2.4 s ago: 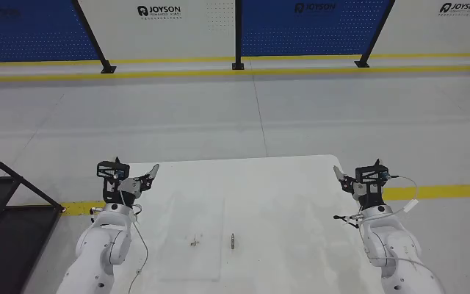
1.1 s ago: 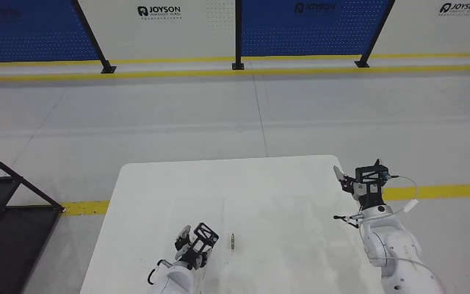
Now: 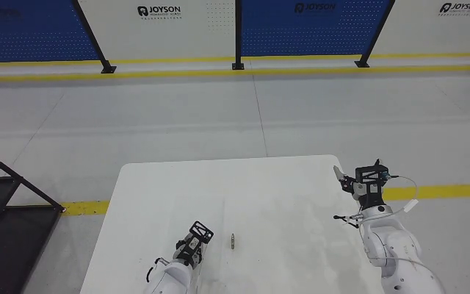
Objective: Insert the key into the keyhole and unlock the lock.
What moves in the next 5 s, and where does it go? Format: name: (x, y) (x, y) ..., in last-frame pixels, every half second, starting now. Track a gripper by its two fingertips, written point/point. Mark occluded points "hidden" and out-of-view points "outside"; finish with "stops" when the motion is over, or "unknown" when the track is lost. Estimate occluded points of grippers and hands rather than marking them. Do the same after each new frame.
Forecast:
small metal key: hidden hidden hidden hidden (196, 230) (195, 212) stops
robot's left gripper: (185, 234)/(201, 245) (188, 235)/(198, 241) (189, 235)/(196, 240) (192, 236)/(192, 236) (194, 218)/(194, 219) (192, 207)/(192, 207) stops
robot's right gripper: (328, 163)/(375, 156) (328, 163)/(375, 156) (328, 163)/(375, 156) (328, 163)/(374, 156) (328, 163)/(374, 156) (313, 180)/(357, 168) (248, 250)/(281, 219) (226, 260)/(255, 227) (217, 259)/(246, 228) (216, 251)/(241, 229) (224, 242)/(234, 233)

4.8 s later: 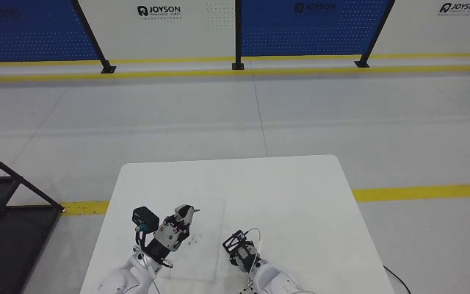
small metal key: (194, 210) (194, 210) (194, 209) (199, 208) (204, 206) (209, 204) (224, 210) (227, 207) (229, 207) stops
brass padlock: hidden hidden (238, 226) (240, 219) (243, 212) (245, 206) (246, 203) stops
robot's left gripper: (192, 207)/(192, 207) (192, 207)/(192, 207) (191, 206)/(192, 206) (203, 204)/(203, 204) (205, 203)/(205, 203) (203, 201)/(203, 201) (217, 207)/(217, 208) (220, 203)/(220, 204) (222, 204)/(222, 204) (224, 204)/(224, 204) (225, 202)/(226, 205)
robot's right gripper: (222, 244)/(234, 233) (226, 238)/(232, 234) (230, 223)/(232, 222) (233, 221)/(233, 219) (240, 212)/(239, 211) (240, 201)/(240, 199) (241, 197)/(241, 196) (241, 197)/(241, 196) (241, 197)/(241, 196) (239, 196)/(239, 195) (237, 196)/(237, 195)

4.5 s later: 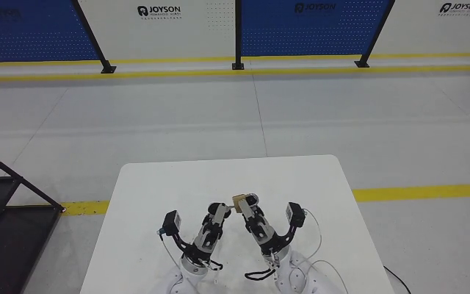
robot's left gripper: (224, 204)/(224, 204) (225, 202)/(226, 205) (222, 200)/(226, 210) (227, 202)/(229, 207) (228, 205)/(228, 205) (230, 207)/(230, 207) (225, 202)/(231, 214) (224, 206)/(226, 215) (228, 208)/(229, 214) stops

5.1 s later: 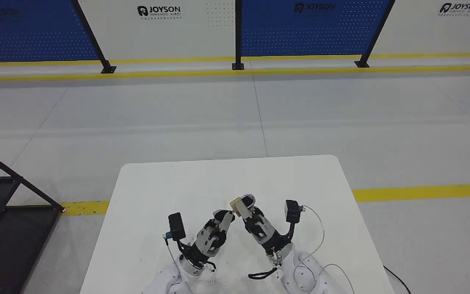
small metal key: (234, 212) (234, 212) (234, 213) (235, 214) (236, 215) (236, 215) (236, 216) (236, 216) (236, 216) (223, 221) (212, 227)
brass padlock: (241, 204) (241, 204) (241, 204) (241, 205) (242, 205) (242, 205) (241, 206) (240, 206) (241, 205) (227, 210) (215, 216)
robot's left gripper: (231, 212)/(231, 212) (230, 214)/(230, 214) (230, 215)/(231, 215) (232, 218)/(233, 218) (229, 216)/(230, 217) (223, 215)/(234, 229) (231, 215)/(239, 225) (234, 218)/(235, 218) (234, 218)/(235, 218) (218, 210)/(236, 229) (135, 198)/(168, 217)
robot's right gripper: (235, 198)/(236, 197) (235, 197)/(236, 197) (235, 198)/(235, 197) (235, 197)/(235, 197) (236, 197)/(236, 196) (236, 196)/(236, 196) (234, 197)/(234, 196) (233, 198)/(234, 197) (233, 198)/(233, 197) (238, 193)/(238, 192) (198, 218)/(199, 218)

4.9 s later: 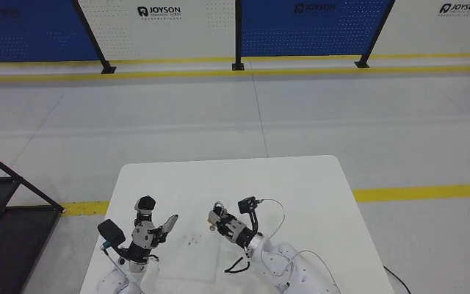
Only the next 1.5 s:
small metal key: (213, 226) (210, 233) (206, 240) (203, 247)
brass padlock: (216, 215) (213, 222) (210, 230) (207, 238)
robot's left gripper: (146, 197)/(178, 219) (133, 200)/(164, 218) stops
robot's right gripper: (206, 210)/(208, 209) (190, 237)/(191, 236) (183, 240)/(208, 225) (215, 227)/(247, 202)

